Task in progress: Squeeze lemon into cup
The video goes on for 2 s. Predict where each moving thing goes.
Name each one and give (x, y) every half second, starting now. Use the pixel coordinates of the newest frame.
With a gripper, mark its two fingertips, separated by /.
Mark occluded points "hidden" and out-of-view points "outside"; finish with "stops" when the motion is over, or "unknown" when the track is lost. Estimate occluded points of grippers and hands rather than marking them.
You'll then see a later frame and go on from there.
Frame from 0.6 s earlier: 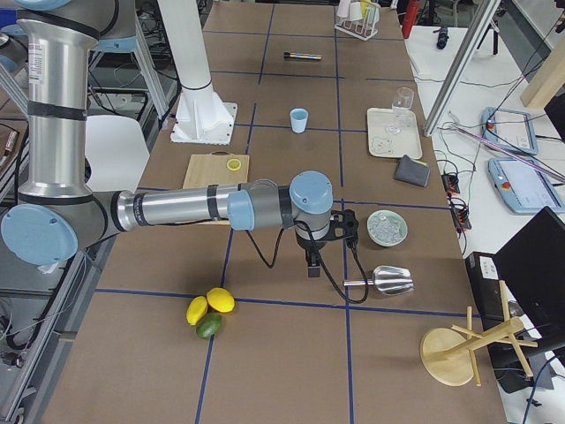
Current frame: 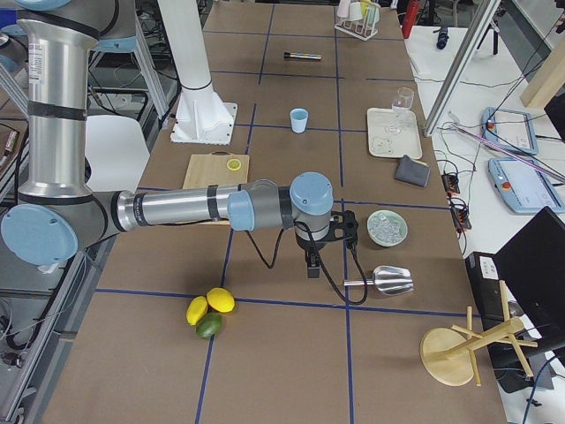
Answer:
robot's right gripper: (311, 241)/(313, 271) (307, 250)/(308, 281) (304, 258)/(304, 289) stops

